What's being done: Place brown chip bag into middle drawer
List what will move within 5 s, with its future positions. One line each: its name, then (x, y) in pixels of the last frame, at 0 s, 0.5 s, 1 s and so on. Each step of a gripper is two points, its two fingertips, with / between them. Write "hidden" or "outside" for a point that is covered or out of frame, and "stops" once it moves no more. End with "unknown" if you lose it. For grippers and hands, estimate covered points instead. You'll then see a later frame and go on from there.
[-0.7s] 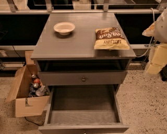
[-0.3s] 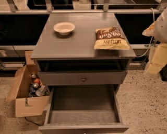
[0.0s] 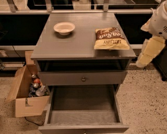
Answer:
brown chip bag: (111, 39) (111, 39) (111, 39) (111, 39) (111, 39) (111, 39) (111, 39) (111, 39) (111, 39) (109, 39) (107, 36)
yellow-fingered robot gripper: (139, 65)/(139, 59) (129, 58)/(130, 52) (125, 55)/(126, 49) (124, 51)/(125, 45) (120, 40)/(122, 35) (114, 38)/(117, 33) (109, 36)/(111, 31) (104, 36)/(106, 31) (99, 38)/(102, 32) (99, 40)/(101, 34) (100, 36)/(101, 32)

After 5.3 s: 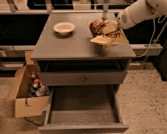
brown chip bag: (107, 33) (106, 29) (104, 35) (102, 46) (98, 64) (91, 82) (89, 89) (89, 100) (91, 105) (88, 106) (83, 106)
yellow-fingered robot gripper: (101, 32)/(102, 29) (103, 29)/(103, 26) (102, 35)/(103, 32) (101, 46)/(101, 42) (97, 64)/(97, 60) (91, 84)/(92, 80) (89, 90)/(90, 86) (88, 101)/(88, 97) (88, 106)/(89, 103) (86, 106)/(87, 104) (81, 107)/(82, 104)

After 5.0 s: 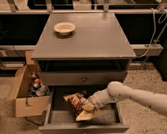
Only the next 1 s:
brown chip bag: (83, 106) (78, 105) (76, 104)
yellow-fingered robot gripper: (81, 107)/(82, 104) (76, 106)/(77, 103) (74, 105)/(75, 102)

